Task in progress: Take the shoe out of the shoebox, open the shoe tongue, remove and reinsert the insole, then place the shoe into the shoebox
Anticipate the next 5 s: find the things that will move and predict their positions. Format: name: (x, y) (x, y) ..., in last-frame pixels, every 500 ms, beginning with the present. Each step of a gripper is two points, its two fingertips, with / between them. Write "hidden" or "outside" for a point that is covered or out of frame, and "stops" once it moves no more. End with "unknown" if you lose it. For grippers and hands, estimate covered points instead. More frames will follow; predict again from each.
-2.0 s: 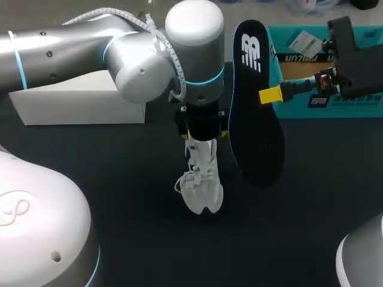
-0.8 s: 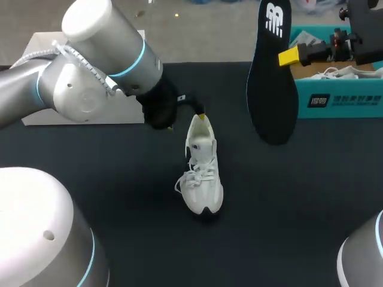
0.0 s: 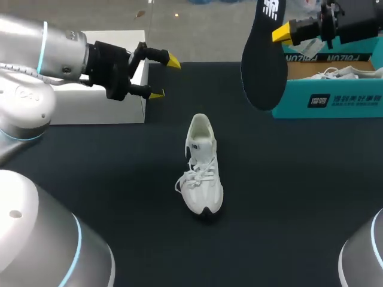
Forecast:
black and blue insole: (266, 45) (252, 58) (230, 64) (215, 68) (209, 64) (204, 62) (199, 58) (197, 60) (196, 65) (192, 64) (189, 60)
robot's left gripper: (178, 66)/(164, 91) (174, 55)/(173, 79) (187, 55)/(193, 75) (200, 53)/(205, 73) (201, 61)/(203, 67) (202, 62)/(202, 63) (191, 56)/(191, 58) (191, 61)/(192, 63) (190, 65)/(191, 67) (187, 63)/(187, 66) (184, 54)/(184, 57)
robot's right gripper: (272, 39)/(272, 39) (257, 45)/(257, 45) (231, 54)/(231, 55) (221, 55)/(221, 56) (214, 51)/(214, 51) (213, 45)/(215, 50) (232, 24)/(239, 49) (247, 51)/(252, 72) stops

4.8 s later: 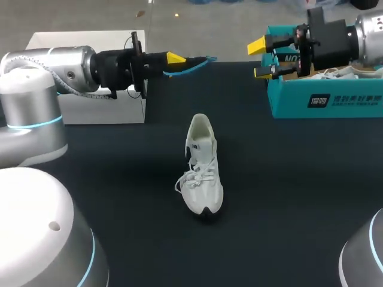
black and blue insole: (189, 64) (190, 54) (189, 56) (189, 58) (190, 64) (192, 76) (194, 85) (193, 87) (195, 83) (198, 81) (200, 79)
robot's left gripper: (185, 62)/(185, 65) (186, 56)/(186, 58) (184, 53)/(184, 55) (183, 58)/(183, 59) (183, 58)/(183, 58) (186, 71)/(185, 70) (189, 77)/(188, 75) (187, 75)/(186, 73) (189, 74)/(188, 73) (193, 68)/(192, 66) (195, 68)/(194, 67)
robot's right gripper: (248, 52)/(254, 72) (248, 52)/(254, 72) (248, 52)/(255, 72) (248, 52)/(255, 72) (248, 52)/(254, 72) (248, 52)/(254, 72) (248, 52)/(254, 72) (248, 52)/(254, 72) (246, 41)/(261, 56) (236, 44)/(259, 56) (226, 56)/(257, 52)

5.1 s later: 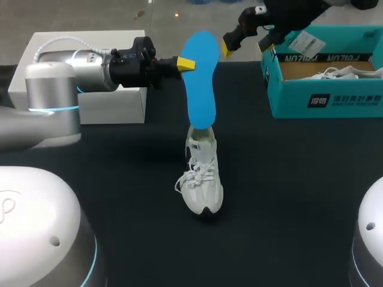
black and blue insole: (200, 78) (200, 76) (198, 75) (195, 73) stops
robot's left gripper: (195, 68)/(194, 66) (194, 67)/(194, 65) (192, 66)/(191, 64) (188, 62)/(187, 61) stops
robot's right gripper: (225, 54)/(258, 49) (205, 52)/(244, 51) (184, 65)/(224, 57) (180, 70)/(220, 62) stops

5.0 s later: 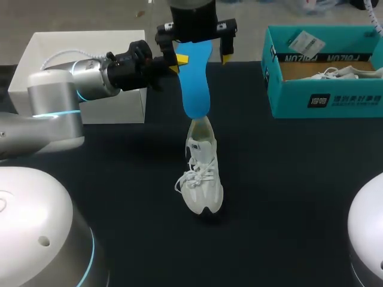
black and blue insole: (195, 72) (194, 73) (194, 73) (194, 73) (194, 73) (194, 73) (195, 73) (193, 67) (190, 55) (189, 48) (186, 40)
robot's left gripper: (189, 62)/(188, 61) (189, 62)/(188, 61) (189, 62)/(188, 61) (189, 62)/(188, 61) (189, 62)/(188, 61) (189, 62)/(188, 61) (189, 62)/(188, 61) (187, 55)/(186, 54) (185, 54)/(184, 53) (184, 44)/(183, 45) (178, 41)/(178, 43)
robot's right gripper: (180, 70)/(220, 62) (179, 51)/(220, 50) (197, 52)/(232, 56) (203, 49)/(230, 62) (213, 53)/(228, 73) (224, 61)/(229, 81) (227, 66)/(231, 87) stops

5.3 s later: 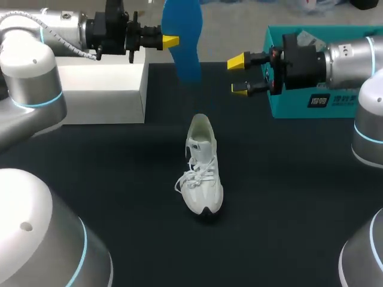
black and blue insole: (184, 35) (181, 34) (180, 33) (180, 33) (180, 40) (184, 47) (191, 46) (194, 44) (196, 44) (198, 45) (197, 52)
robot's left gripper: (179, 38)/(179, 40) (177, 37)/(176, 39) (177, 33)/(176, 36) (174, 30)/(174, 32) (176, 41)/(177, 43) (177, 50)/(177, 51) (188, 50)/(188, 51) (190, 48)/(190, 49) (187, 45)/(189, 53) (144, 43)/(150, 67) (98, 77)/(99, 101)
robot's right gripper: (227, 67)/(232, 87) (228, 67)/(232, 87) (228, 67)/(232, 87) (228, 67)/(232, 87) (228, 65)/(232, 85) (217, 46)/(223, 64) (200, 51)/(204, 60) (197, 54)/(198, 56) (196, 53)/(196, 54) (201, 58)/(201, 59) (200, 63)/(201, 64)

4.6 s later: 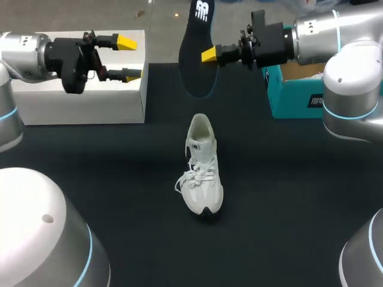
black and blue insole: (199, 46) (197, 53) (200, 49) (199, 50) (199, 55) (201, 62) (203, 68) (198, 74) (197, 81) (199, 90) (200, 97)
robot's left gripper: (134, 49)/(140, 74) (91, 79)/(90, 101) (79, 71)/(78, 90) stops
robot's right gripper: (202, 58)/(203, 59) (200, 65)/(200, 66) (203, 64)/(204, 64) (203, 71)/(204, 71) (203, 72)/(204, 71) (207, 83)/(208, 82) (209, 88)/(210, 88) (201, 88)/(202, 88) (201, 97)/(201, 97) (205, 104)/(206, 103) (204, 113)/(204, 113)

